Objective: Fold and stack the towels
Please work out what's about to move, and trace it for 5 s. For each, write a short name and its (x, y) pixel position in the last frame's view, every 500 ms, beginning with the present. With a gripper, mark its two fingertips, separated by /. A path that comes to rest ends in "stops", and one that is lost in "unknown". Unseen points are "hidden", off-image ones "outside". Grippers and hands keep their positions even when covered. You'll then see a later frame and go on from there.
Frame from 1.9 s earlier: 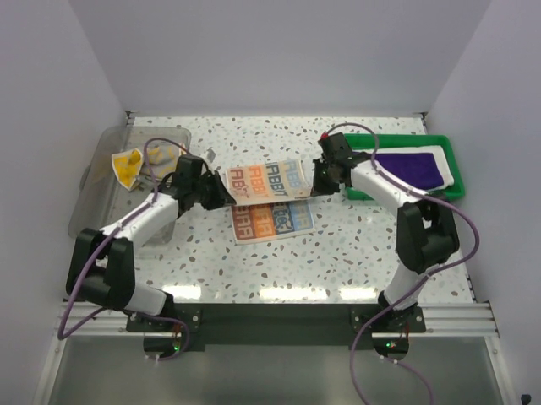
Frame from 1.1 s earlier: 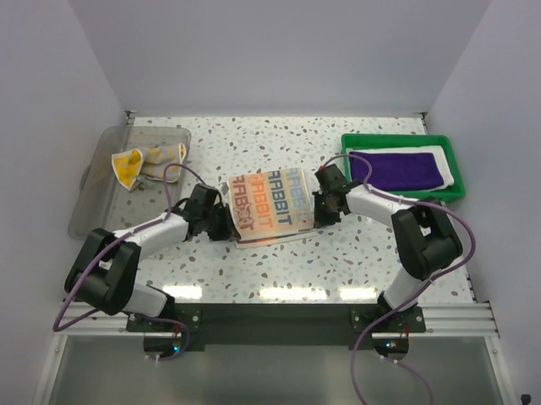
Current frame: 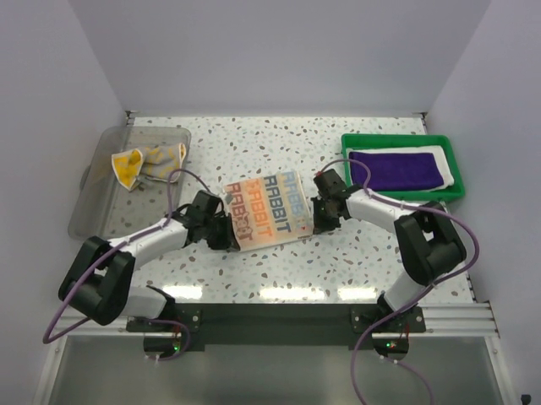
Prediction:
RABBIT-lettered towel: (269, 211) (271, 212) (276, 213) (279, 223) (284, 231) stops
robot's left gripper: (237, 248)/(238, 248) (222, 248)/(239, 246) (242, 230)/(247, 229) (242, 248)/(247, 248) (229, 203)/(253, 214) (237, 190)/(242, 192) (240, 196)/(243, 197) (237, 186)/(243, 189) (253, 195)/(254, 196) (245, 197)/(251, 200) (233, 179)/(252, 190)
robot's right gripper: (316, 232)/(316, 232) (318, 220)/(330, 219) (311, 222)/(313, 222) (317, 246)/(319, 246) (306, 216)/(318, 211) (309, 192)/(312, 191) (311, 199)/(313, 198) (313, 195)/(316, 194) (314, 193)/(316, 192) (315, 198)/(318, 197) (316, 189)/(325, 181)

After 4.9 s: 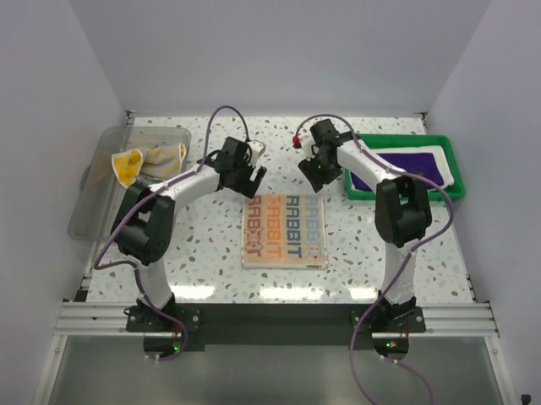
RABBIT-lettered towel: (284, 231) (284, 231) (284, 231) (284, 229) (284, 225) (283, 222) (284, 224) (285, 232) (286, 239) (288, 246) (290, 254)
robot's left gripper: (233, 181)/(254, 192) (233, 177)/(249, 189) (239, 179)/(252, 191) (247, 189)/(254, 197) (249, 194)/(253, 199) (251, 191)/(251, 191) (246, 188)/(246, 188) (247, 213)/(247, 213) (248, 233)/(248, 233) (248, 236)/(248, 236) (251, 263)/(251, 263)
robot's right gripper: (316, 191)/(326, 183) (316, 199)/(322, 192) (316, 200)/(318, 197) (316, 199)/(316, 199) (316, 199)/(316, 199) (317, 196)/(317, 196) (317, 183)/(317, 183) (323, 207)/(323, 207) (325, 218)/(325, 218) (327, 224)/(327, 223) (329, 250)/(329, 250)

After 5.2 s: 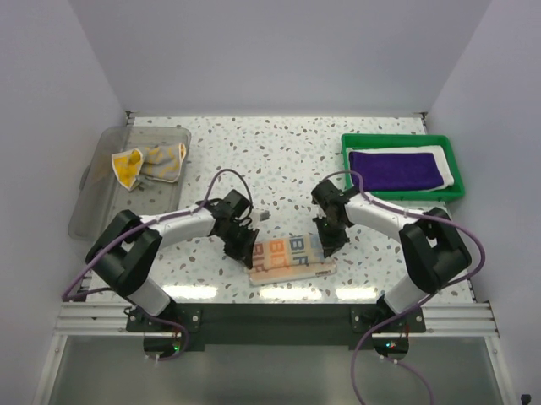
RABBIT-lettered towel: (291, 259) (278, 233) (276, 218) (280, 224) (282, 225) (284, 226) (285, 226) (282, 225) (267, 224) stops
robot's left gripper: (251, 267)/(251, 267) (242, 228)/(242, 228) (239, 208)/(239, 208) (243, 230)/(243, 230) (235, 235)/(245, 239) (232, 228)/(249, 233) (255, 232)/(262, 234) (247, 242)/(251, 242) (234, 216)/(258, 224) (294, 225)/(306, 237) (297, 232)/(308, 244)
robot's right gripper: (327, 255)/(327, 255) (314, 241)/(314, 241) (315, 215)/(315, 215) (318, 222)/(318, 222) (322, 226)/(326, 225) (320, 236)/(331, 234) (312, 225)/(319, 225) (313, 236)/(319, 237) (324, 220)/(348, 223) (344, 225)/(369, 235) (341, 230)/(365, 241)

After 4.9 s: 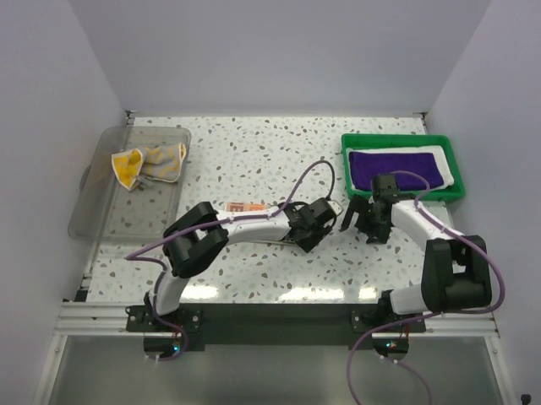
RABBIT-lettered towel: (265, 224) (265, 223) (262, 221) (263, 220) (267, 220) (279, 200) (306, 181) (343, 175) (380, 168) (392, 169) (392, 170)
robot's left gripper: (298, 233)/(309, 245) (299, 236)/(302, 239) (296, 237)/(296, 237) (295, 232)/(295, 232) (301, 227)/(301, 227) (287, 216)/(310, 229) (215, 184)/(244, 189) (191, 208)/(220, 213) (191, 207)/(220, 212) (190, 208)/(219, 212) (180, 188)/(212, 188)
robot's right gripper: (341, 230)/(366, 241) (335, 227)/(358, 239) (322, 219)/(341, 235) (299, 211)/(314, 228) (294, 218)/(303, 228) (299, 198)/(300, 198) (347, 146)/(347, 146) (392, 152)/(392, 152) (412, 147)/(412, 147) (406, 162)/(433, 154) (424, 149)/(459, 154)

